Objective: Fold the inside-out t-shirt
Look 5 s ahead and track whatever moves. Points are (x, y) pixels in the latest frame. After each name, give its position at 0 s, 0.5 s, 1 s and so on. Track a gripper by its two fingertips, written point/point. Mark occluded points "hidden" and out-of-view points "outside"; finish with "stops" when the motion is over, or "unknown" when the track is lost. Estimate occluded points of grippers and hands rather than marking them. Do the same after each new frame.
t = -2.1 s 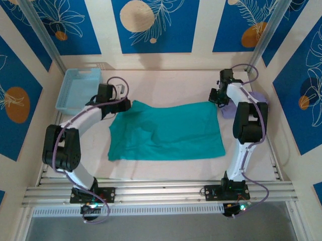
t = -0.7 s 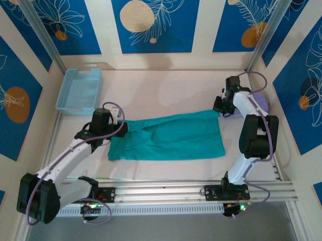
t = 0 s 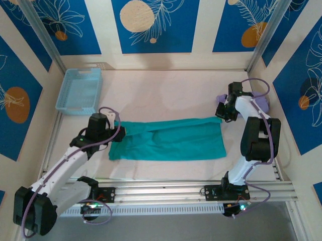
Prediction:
robot's left gripper: (125, 130)/(125, 130) (127, 136)/(127, 136) (125, 140)/(132, 139) (137, 132)/(144, 132) (153, 147)/(159, 148) (148, 137)/(156, 139) (151, 142)/(158, 144) (131, 141)/(139, 140) (129, 146)/(137, 144) stops
robot's right gripper: (220, 117)/(221, 117) (220, 118)/(221, 118) (212, 113)/(220, 115) (184, 120)/(191, 121) (196, 117)/(203, 119) (211, 122)/(217, 126) (200, 117)/(207, 120) (150, 151)/(155, 151) (147, 151)/(152, 151) (152, 150)/(152, 150) (155, 153)/(155, 153)

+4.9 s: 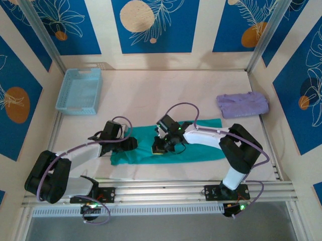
teal t-shirt: (169, 143) (168, 143) (168, 143) (168, 143) (167, 142) (161, 140) (142, 136) (123, 133) (128, 134) stops
robot's left gripper: (128, 146)/(136, 144) (126, 144)/(135, 143) (110, 140)/(124, 136) (116, 141)/(127, 139) (128, 141)/(135, 140) (131, 139)/(131, 139) (109, 119)/(109, 119) (101, 113)/(101, 113) (146, 125)/(155, 129) (116, 135)/(131, 134) (128, 142)/(139, 140)
robot's right gripper: (154, 152)/(154, 152) (157, 150)/(161, 150) (150, 144)/(151, 144) (149, 144)/(151, 144) (149, 144)/(150, 144) (150, 139)/(156, 139) (166, 128)/(173, 128) (177, 126)/(183, 126) (180, 128)/(187, 128) (162, 130)/(169, 130) (148, 122)/(154, 123)

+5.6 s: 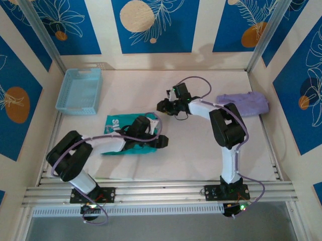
teal t-shirt: (130, 134) (130, 134) (130, 134) (131, 134) (134, 134) (143, 136) (149, 140) stops
robot's left gripper: (159, 141)/(168, 142) (133, 119)/(143, 119) (119, 134)/(130, 132) (120, 135)/(132, 133) (112, 121)/(123, 116) (133, 144)/(143, 141) (124, 126)/(135, 123) (125, 122)/(136, 119) (127, 121)/(136, 120) (137, 125)/(140, 124) (137, 118)/(137, 118)
robot's right gripper: (157, 109)/(160, 110) (155, 116)/(160, 117) (149, 116)/(153, 118) (161, 111)/(166, 112) (143, 145)/(149, 145) (154, 116)/(159, 117) (163, 106)/(172, 107) (164, 116)/(174, 117) (166, 121)/(175, 122) stops

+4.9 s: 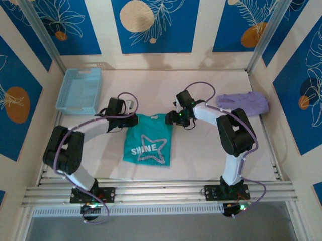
teal t-shirt: (148, 140) (147, 139) (145, 138) (145, 138) (143, 138) (146, 133) (150, 116) (152, 103) (154, 120) (152, 127) (152, 125)
robot's left gripper: (138, 121)/(138, 121) (131, 122)/(133, 122) (121, 120)/(134, 119) (124, 120)/(135, 118) (127, 119)/(130, 119) (132, 119)/(132, 119) (134, 100)/(134, 99) (135, 85)/(135, 85) (144, 125)/(145, 125) (133, 127)/(134, 126) (126, 124)/(134, 121)
robot's right gripper: (167, 122)/(177, 124) (168, 122)/(177, 123) (162, 117)/(172, 118) (154, 117)/(163, 117) (154, 118)/(158, 118) (158, 117)/(158, 117) (161, 96)/(161, 96) (165, 80)/(166, 80) (172, 125)/(172, 125) (164, 117)/(164, 117) (165, 113)/(172, 115)

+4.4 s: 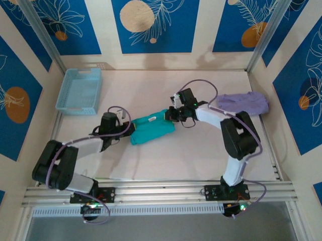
teal t-shirt: (152, 128) (151, 125) (152, 124) (156, 125) (158, 125) (160, 124) (174, 119) (213, 104) (234, 99) (240, 101) (241, 102)
robot's left gripper: (134, 126)/(134, 126) (128, 123)/(134, 121) (128, 128)/(138, 124) (137, 124)/(144, 122) (141, 125)/(147, 123) (141, 125)/(147, 123) (127, 117)/(137, 115) (124, 119)/(134, 117) (127, 123)/(137, 121) (129, 122)/(139, 120) (108, 115)/(125, 114)
robot's right gripper: (166, 117)/(166, 117) (163, 114)/(168, 115) (169, 114)/(176, 115) (171, 118)/(180, 120) (166, 120)/(176, 123) (167, 122)/(170, 123) (185, 111)/(186, 111) (224, 95)/(225, 95) (244, 89)/(246, 89) (247, 98)/(260, 96) (213, 87)/(234, 85)

